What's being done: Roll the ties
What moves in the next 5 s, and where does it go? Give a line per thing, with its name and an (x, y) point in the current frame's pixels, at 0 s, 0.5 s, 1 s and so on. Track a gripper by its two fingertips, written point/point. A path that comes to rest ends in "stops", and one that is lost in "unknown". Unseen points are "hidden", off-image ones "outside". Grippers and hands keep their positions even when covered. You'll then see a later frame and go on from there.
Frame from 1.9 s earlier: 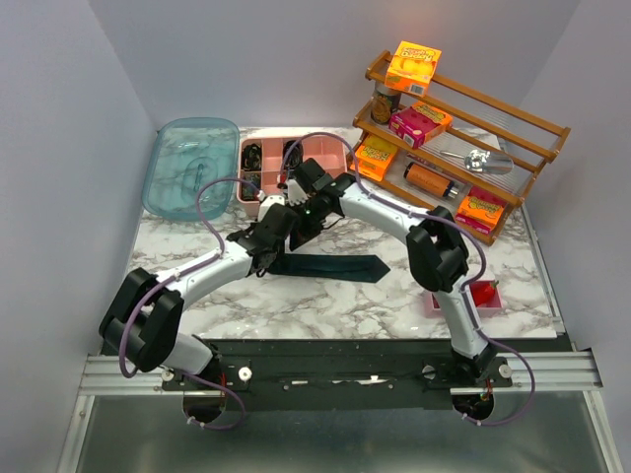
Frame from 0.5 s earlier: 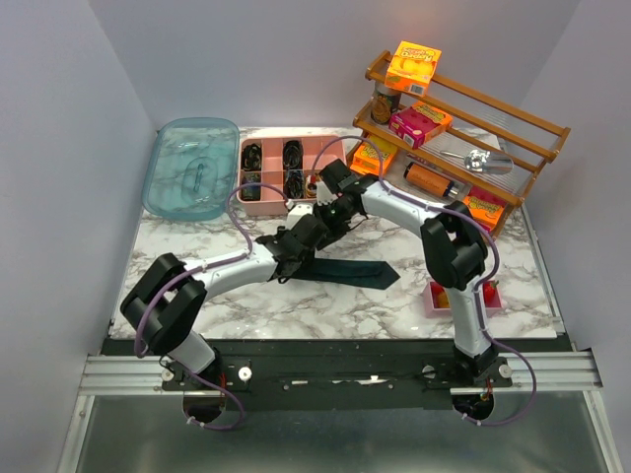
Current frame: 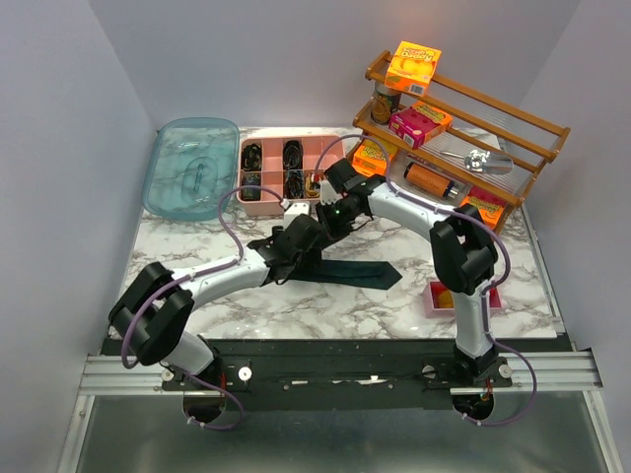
dark green tie: (341, 272) (339, 272) (334, 269) (333, 268) (333, 268) (332, 268) (330, 267) (329, 267) (330, 267) (328, 268) (316, 268)
robot's left gripper: (292, 256)/(316, 257) (260, 250)/(287, 242) (271, 265)/(293, 256) (278, 260)/(298, 253) (269, 256)/(290, 247) (266, 255)/(286, 246) (272, 259)/(288, 251) (278, 260)/(289, 254) (285, 253)/(296, 250) (282, 254)/(294, 253) (266, 260)/(279, 260)
robot's right gripper: (320, 248)/(320, 248) (304, 257)/(304, 257) (307, 264)/(307, 264) (307, 262)/(307, 262) (298, 250)/(298, 250) (296, 248)/(296, 248) (301, 258)/(301, 258) (300, 260)/(300, 260) (300, 260)/(300, 260) (298, 260)/(298, 260) (302, 237)/(302, 237)

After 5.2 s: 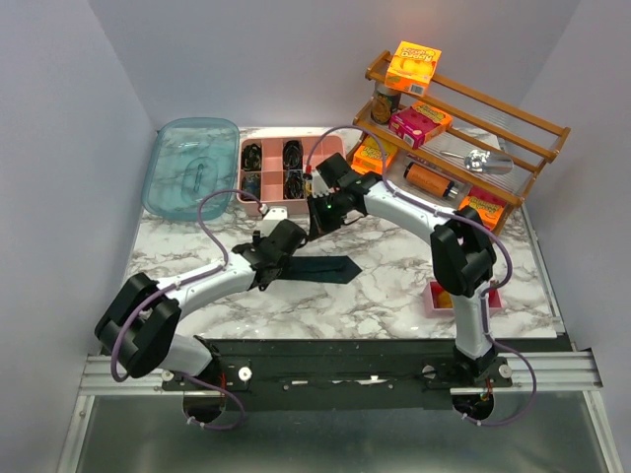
robot's left gripper: (266, 260)/(279, 261) (275, 264)/(288, 266) (278, 265)/(305, 273) (281, 248)/(313, 251) (254, 257)/(281, 248) (264, 263)/(288, 253) (273, 259)/(295, 251) (277, 262)/(297, 254) (283, 258)/(299, 252) (290, 258)/(298, 254) (283, 252)/(291, 250)
robot's right gripper: (310, 239)/(310, 239) (325, 247)/(325, 247) (327, 248)/(327, 248) (320, 244)/(320, 244) (287, 255)/(287, 255) (301, 268)/(301, 268) (306, 265)/(306, 265) (304, 255)/(304, 255) (307, 258)/(307, 258) (307, 256)/(307, 256) (301, 251)/(301, 251)

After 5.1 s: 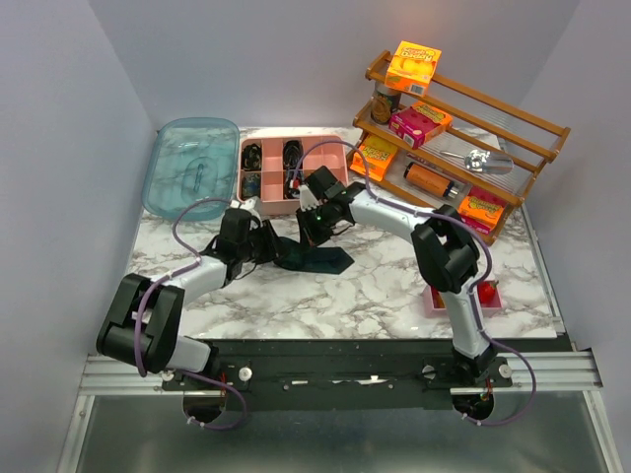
dark green tie: (312, 257) (303, 259) (289, 264) (292, 271) (298, 279) (297, 279) (294, 278) (294, 280) (293, 283) (292, 279) (292, 276)
robot's left gripper: (281, 251)/(289, 249) (275, 248)/(285, 248) (262, 252)/(272, 253) (267, 256)/(277, 259) (282, 265)/(297, 272) (283, 262)/(312, 271) (255, 257)/(284, 251) (259, 271)/(283, 261) (271, 273)/(292, 265) (283, 277)/(296, 273) (287, 271)/(294, 270)
robot's right gripper: (301, 253)/(301, 253) (293, 257)/(293, 257) (308, 246)/(308, 246) (330, 242)/(330, 242) (332, 246)/(332, 246) (330, 245)/(330, 245) (290, 254)/(290, 254) (295, 274)/(295, 274) (303, 283)/(303, 283) stops

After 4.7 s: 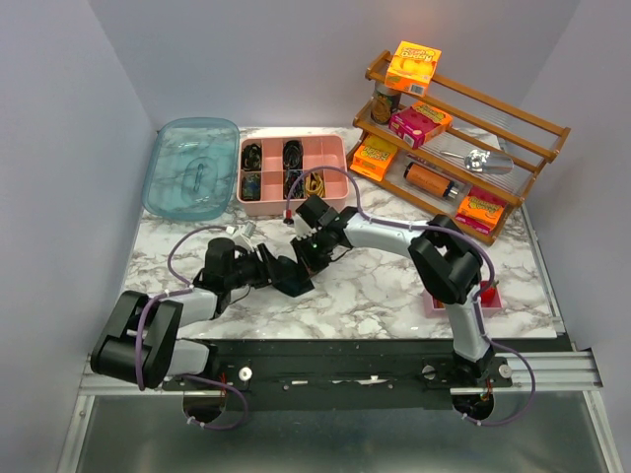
dark green tie: (292, 277) (291, 268) (287, 241) (291, 238) (297, 237) (299, 236) (300, 220) (302, 179) (319, 163) (332, 166) (337, 175)
robot's left gripper: (286, 273)/(295, 270) (286, 269)/(293, 267) (283, 238)/(291, 238) (293, 230)/(299, 231) (295, 230)/(301, 233) (296, 230)/(301, 233) (270, 222)/(293, 222) (236, 208)/(266, 202) (236, 226)/(266, 219) stops
robot's right gripper: (300, 282)/(300, 282) (302, 275)/(302, 275) (304, 227)/(321, 214) (305, 231)/(311, 214) (306, 243)/(308, 227) (303, 243)/(303, 239) (296, 231)/(296, 231) (297, 185)/(298, 185) (324, 167)/(326, 167) (336, 173)/(337, 173) (342, 184)/(344, 184)

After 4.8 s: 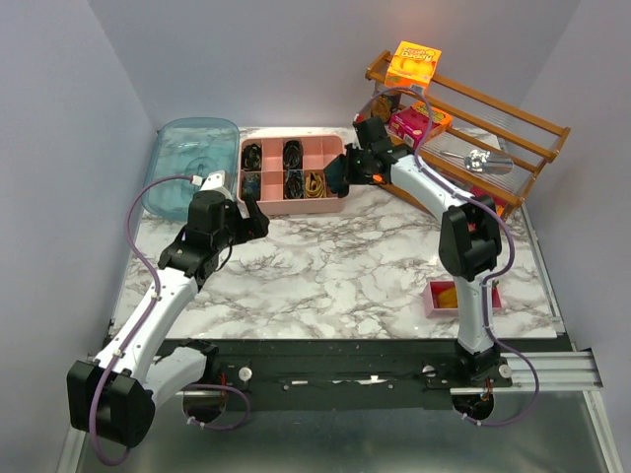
robot's left gripper: (237, 226)/(267, 220) (238, 226)/(268, 220) (238, 226)/(268, 220) (240, 226)/(269, 220) (240, 226)/(270, 220) (241, 226)/(270, 221) (241, 227)/(270, 221) (241, 227)/(270, 221) (241, 227)/(270, 221) (263, 246)/(290, 243) (271, 221)/(299, 219)
robot's right gripper: (341, 182)/(343, 182) (340, 186)/(342, 186) (344, 187)/(346, 187) (350, 189)/(352, 189) (347, 191)/(349, 191) (342, 195)/(345, 195) (336, 191)/(352, 187) (329, 186)/(357, 180) (333, 142)/(367, 139) (337, 144)/(372, 141) (352, 148)/(387, 145)

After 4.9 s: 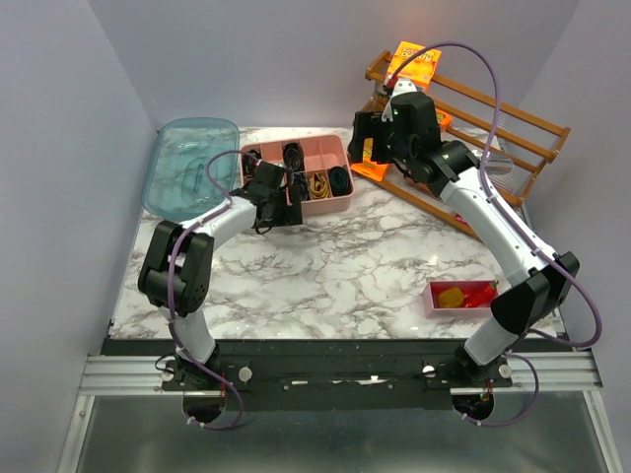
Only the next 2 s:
robot's left gripper: (271, 224)/(299, 222) (267, 212)/(296, 211) (250, 173)/(284, 172) (246, 178)/(279, 176) (246, 178)/(279, 176)
robot's right gripper: (351, 147)/(386, 144) (356, 155)/(391, 152) (361, 159)/(397, 156) stops

